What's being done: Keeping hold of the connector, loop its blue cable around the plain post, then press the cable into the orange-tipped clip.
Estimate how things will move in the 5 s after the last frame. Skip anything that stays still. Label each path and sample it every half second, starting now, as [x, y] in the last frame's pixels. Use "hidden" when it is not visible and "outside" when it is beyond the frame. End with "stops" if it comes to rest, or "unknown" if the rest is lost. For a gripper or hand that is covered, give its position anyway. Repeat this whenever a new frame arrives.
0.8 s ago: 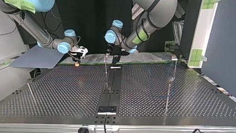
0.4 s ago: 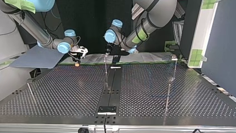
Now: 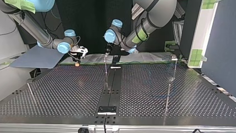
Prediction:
blue cable with connector: [149, 72] [149, 72] [148, 72] [148, 72] [147, 72] [145, 72] [144, 72] stops
robot's left gripper: [107, 55] [108, 55] [112, 58] [113, 58] [114, 54] [118, 49] [124, 42] [127, 34] [131, 29] stops
robot's right gripper: [78, 63] [78, 63] [78, 63] [79, 63] [76, 63] [72, 69] [70, 70] stops

